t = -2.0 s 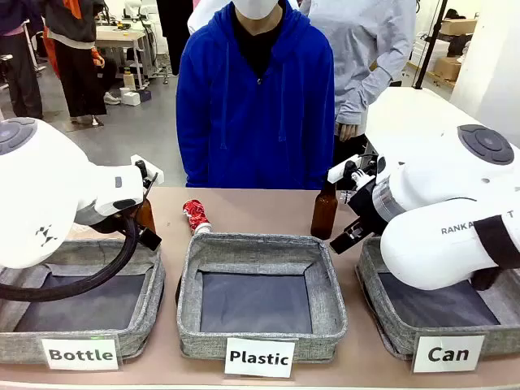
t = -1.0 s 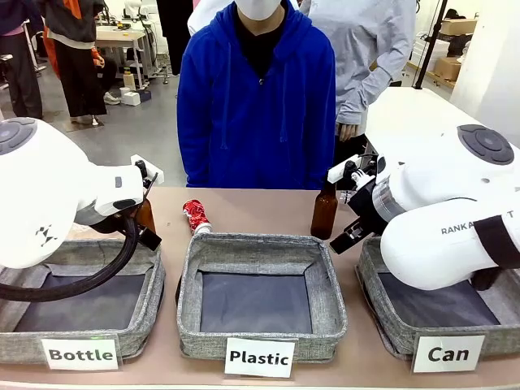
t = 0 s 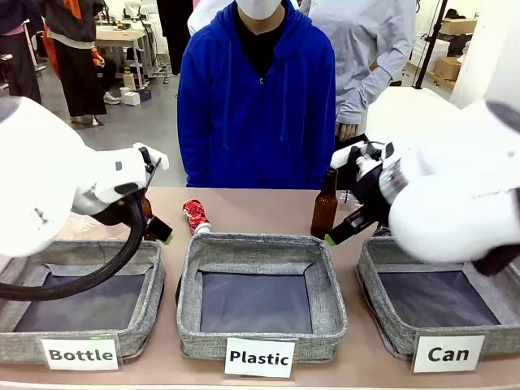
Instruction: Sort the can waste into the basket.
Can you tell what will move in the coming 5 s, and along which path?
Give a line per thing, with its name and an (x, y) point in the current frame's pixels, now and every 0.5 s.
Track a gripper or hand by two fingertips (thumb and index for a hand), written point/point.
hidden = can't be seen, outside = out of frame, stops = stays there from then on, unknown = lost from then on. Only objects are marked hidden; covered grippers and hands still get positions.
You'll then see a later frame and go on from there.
brown glass bottle: (141, 210) (141, 210) (141, 210) (141, 210) (141, 210) (141, 210) (139, 210) (118, 203) (112, 253) (105, 293) (94, 295)
hand on the left: outside outside outside (213, 167)/(209, 180) (166, 162)/(148, 171) (160, 208)/(123, 218) (156, 223)/(130, 230) (138, 209)/(102, 213) (130, 235)/(103, 242) (134, 245)/(115, 254) (182, 193)/(174, 201)
robot's left gripper: (168, 240)/(138, 224) (113, 183)/(104, 186) outside outside outside outside outside outside outside outside outside
robot's right gripper: (356, 222)/(329, 239) (424, 217)/(400, 210) outside outside outside outside (491, 208)/(496, 213) (487, 211)/(495, 218) (441, 211)/(454, 225) (418, 198)/(431, 216) (411, 199)/(423, 217)

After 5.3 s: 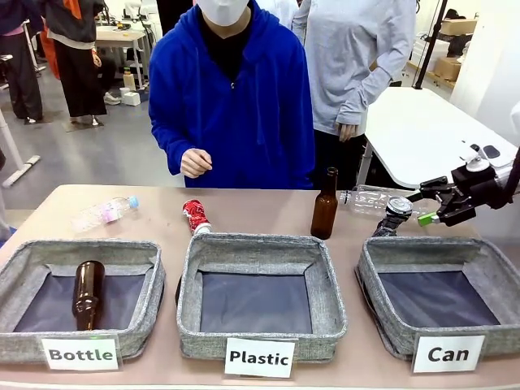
brown glass bottle: (325, 208) (325, 208) (325, 208) (325, 208) (320, 203) (307, 190) (252, 164) (176, 178) (130, 260) (123, 283) (124, 288)
crushed black can: (392, 221) (392, 221) (392, 221) (392, 221) (397, 217) (408, 208) (466, 174) (496, 220) (476, 255) (453, 276) (433, 295)
hand on the left: (210, 163)/(210, 169) (210, 166)/(210, 172) (229, 170)/(229, 177) (278, 187)/(281, 198) (312, 199)/(319, 217) (304, 188)/(311, 206) (249, 165)/(256, 179) (189, 175)/(167, 189) (150, 245)/(111, 261) (170, 221)/(145, 235) (204, 172)/(199, 182)
robot's right gripper: (406, 202)/(418, 221) (396, 204)/(407, 222) (388, 204)/(397, 220) (381, 212)/(385, 219) (382, 217)/(383, 219) (384, 212)/(386, 214) (436, 165)/(439, 167) (489, 248)/(493, 251) (448, 278)/(451, 281) (447, 268)/(466, 287) (444, 265)/(463, 286)

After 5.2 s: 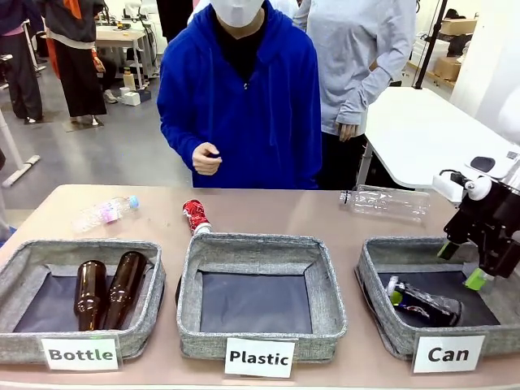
large clear plastic bottle: (386, 202) (386, 202) (386, 202) (386, 202) (386, 202) (379, 198) (362, 201) (317, 239) (271, 277) (253, 291) (253, 290)
hand on the left: (218, 152)/(220, 161) (216, 152)/(218, 160) (214, 153)/(216, 159) (221, 151)/(223, 157) (234, 149)/(236, 156) (235, 149)/(236, 155) (233, 148)/(233, 155) (225, 148)/(225, 154) (218, 147)/(218, 154) stops
hand on the right: outside outside outside outside (330, 161)/(329, 171) (349, 178)/(355, 183) (359, 200)/(373, 201) (319, 221)/(328, 229) (278, 243)/(283, 256) (274, 200)/(276, 210) outside
robot's left gripper: outside outside (8, 203)/(20, 255) (39, 168)/(59, 211) (41, 165)/(62, 208) (40, 165)/(62, 207) (47, 165)/(66, 207) (120, 155)/(107, 194) (127, 162)/(108, 198) outside (118, 165)/(104, 201)
robot's right gripper: (444, 261)/(467, 286) (439, 250)/(472, 266) (427, 191)/(473, 172) (414, 202)/(424, 172) (413, 211)/(420, 182) stops

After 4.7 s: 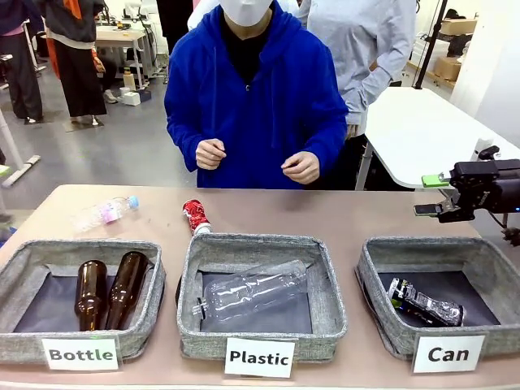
small plastic bottle with blue cap: (104, 214) (104, 214) (104, 214) (104, 214) (104, 214) (104, 214) (99, 216) (116, 204) (179, 211) (254, 247) (255, 269)
hand on the left: (223, 149)/(225, 155) (216, 147)/(218, 153) (213, 145)/(214, 151) (217, 144)/(219, 150) (196, 165)/(183, 171) (168, 192)/(136, 198) (118, 220)/(81, 212) (134, 207)/(95, 201) (188, 210)/(173, 211) (251, 233)/(273, 241) (264, 199)/(270, 207)
robot's left gripper: (12, 174)/(18, 218) (157, 177)/(135, 208) (166, 181)/(142, 210) (175, 178)/(145, 204) (198, 199)/(156, 211) (203, 190)/(162, 201) (190, 164)/(151, 180) outside outside outside outside

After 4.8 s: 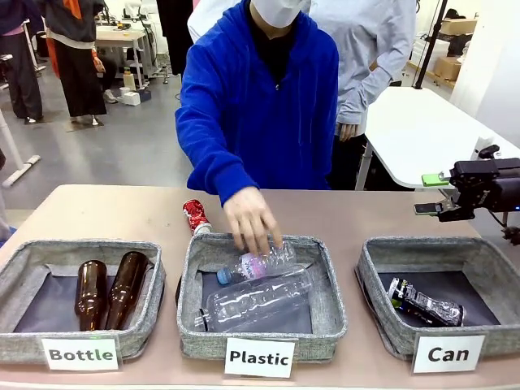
crushed red can: (197, 219) (197, 219) (197, 219) (197, 219) (197, 219) (197, 219) (197, 219) (198, 219) (198, 219) (199, 219) (188, 213)
hand on the left: (263, 236)/(280, 246) (265, 163)/(259, 168) outside outside outside outside outside outside outside outside outside
robot's left gripper: outside (52, 139)/(10, 175) (158, 155)/(117, 176) (195, 184)/(159, 199) (198, 189)/(161, 202) (209, 203)/(174, 214) (217, 220)/(185, 233) (214, 217)/(183, 229) (204, 223)/(197, 226) (201, 223)/(200, 223) (203, 216)/(189, 220)

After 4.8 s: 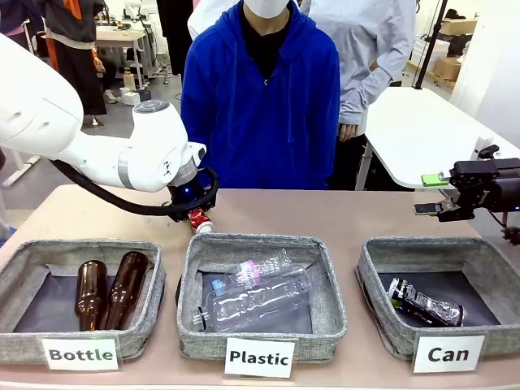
crushed red can: (199, 219) (171, 203) (148, 194) (147, 217) (145, 240) (186, 225) (271, 188) (400, 207) (427, 227) (450, 252) (452, 292)
robot's left gripper: (207, 220)/(193, 225) (192, 194)/(177, 197) (154, 215)/(145, 211) (132, 274)/(138, 258) (129, 278)/(135, 263) (189, 244)/(192, 228) (274, 209)/(278, 187) (414, 226)/(415, 207) (460, 260)/(460, 242) (459, 262)/(460, 234) (455, 260)/(456, 225)
robot's right gripper: (414, 210)/(421, 181) (414, 210)/(421, 181) (414, 210)/(421, 181) (414, 210)/(421, 181) (414, 210)/(421, 181) (417, 215)/(420, 187) (479, 224)/(479, 192) outside outside outside outside

